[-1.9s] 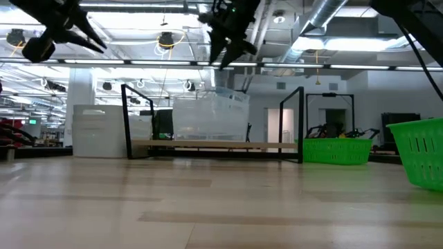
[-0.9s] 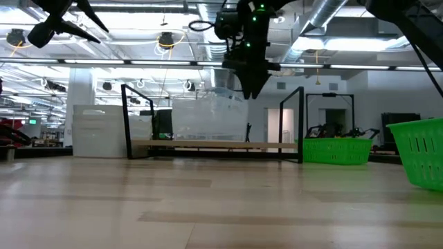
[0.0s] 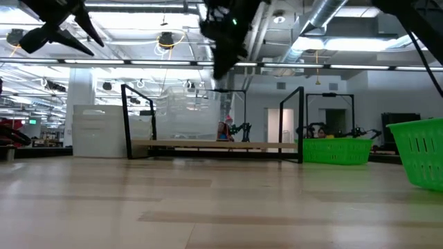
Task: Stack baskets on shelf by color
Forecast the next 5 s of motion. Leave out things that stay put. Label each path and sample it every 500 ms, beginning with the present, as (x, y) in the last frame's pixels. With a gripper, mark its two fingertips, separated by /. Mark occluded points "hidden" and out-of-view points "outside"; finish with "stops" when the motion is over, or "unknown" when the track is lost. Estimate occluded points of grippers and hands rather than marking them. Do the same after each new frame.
clear plastic bin: (186, 115) (183, 115) (179, 115) (177, 115) (176, 116) (179, 116) (181, 116) (195, 116) (212, 116) (219, 116) (220, 116)
robot's right gripper: (214, 80)/(219, 80) (227, 102)/(232, 101) (198, 106)/(203, 107) (176, 59)/(178, 61) (185, 100)/(185, 97) (182, 71)/(184, 68) (191, 105)/(190, 102) (205, 114)/(205, 114) (219, 104)/(219, 104) (226, 100)/(225, 101) (225, 86)/(225, 88)

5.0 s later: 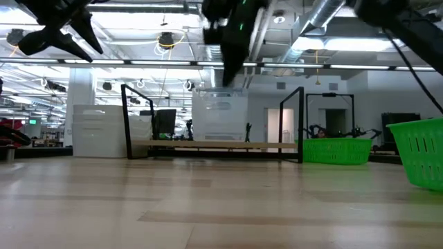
white plastic bin: (112, 131) (112, 131) (112, 131) (112, 131) (97, 130) (79, 129) (57, 126) (53, 124) (47, 122) (41, 113) (40, 111)
robot's left gripper: (93, 62)/(102, 55) (107, 59)/(114, 49) (100, 56)/(100, 56) (105, 76)/(105, 76) (98, 102)/(98, 102) (62, 105)/(62, 105) (29, 77)/(29, 77) (67, 59)/(67, 59) (32, 82)/(32, 82) (111, 56)/(111, 56) outside
robot's right gripper: (225, 86)/(225, 88) (224, 27)/(225, 32) (238, 25)/(238, 31) (238, 27)/(238, 32) (238, 27)/(238, 32) (237, 25)/(237, 30) (235, 21)/(235, 27) (233, 14)/(233, 21) (233, 10)/(232, 18) (234, 11)/(233, 18) outside/(210, 1)

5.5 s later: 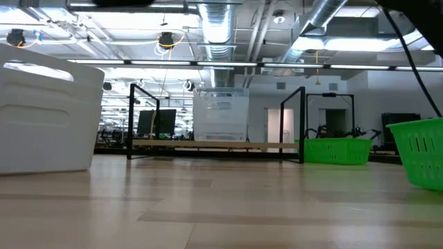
clear plastic bin: (221, 116) (221, 116) (221, 116) (221, 116) (221, 116) (221, 116) (222, 116) (229, 116) (230, 116) (235, 116) (238, 116)
white plastic bin: (40, 111) (51, 103) (68, 89) (112, 53) (157, 16) (170, 37) (176, 74) (177, 80) (174, 82) (170, 100) (171, 105)
robot's right gripper: outside/(101, 6) (65, 75)/(64, 66) (120, 129)/(110, 118) (123, 116)/(122, 115) (170, 0)/(169, 0) (184, 56)/(183, 55) (187, 86)/(186, 86) (191, 92)/(190, 92) (189, 94)/(188, 94) (188, 111)/(186, 110) (191, 117)/(189, 116)

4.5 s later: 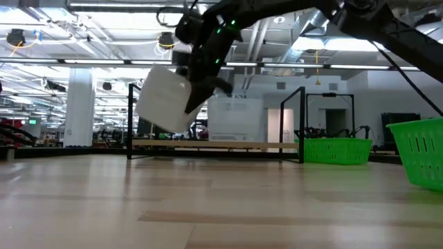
white plastic bin: (170, 100) (171, 105) (172, 111) stops
robot's right gripper: (188, 111)/(186, 110) (191, 117)/(189, 116) (189, 116)/(184, 112) (191, 99)/(185, 92) (226, 61)/(227, 59) (261, 96)/(262, 96) (263, 94)/(263, 94) (259, 86)/(259, 86) (273, 58)/(273, 58) (275, 102)/(275, 102) (258, 107)/(258, 107)

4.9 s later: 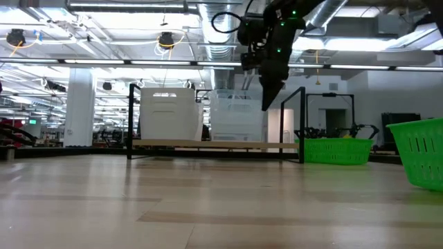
clear plastic bin: (237, 116) (237, 116) (237, 116) (231, 116) (229, 116) (227, 116) (224, 116) stops
robot's right gripper: (262, 109)/(262, 109) (261, 103)/(261, 103) (266, 105)/(266, 105) (258, 102)/(258, 102) (259, 98)/(259, 98) (258, 120)/(258, 120) (252, 120)/(252, 120) (251, 108)/(251, 107) (295, 65)/(297, 67) (345, 90)/(345, 92) (366, 130)/(355, 127)

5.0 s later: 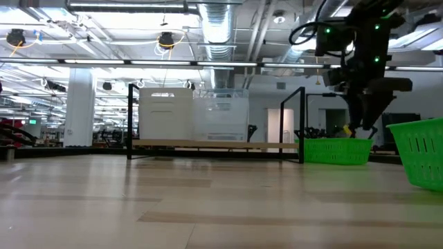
green plastic basket: (334, 151) (334, 151) (355, 150) (305, 65) (266, 51) (261, 79) (266, 98) (267, 112) (268, 127) (268, 128) (269, 131)
robot's right gripper: (366, 130)/(355, 127) (366, 146)/(354, 141) (366, 152)/(365, 152) (321, 64)/(321, 64) (257, 47)/(257, 47) (258, 69)/(258, 69) (271, 94)/(271, 94) (273, 114)/(273, 114) (268, 124)/(268, 124) stops

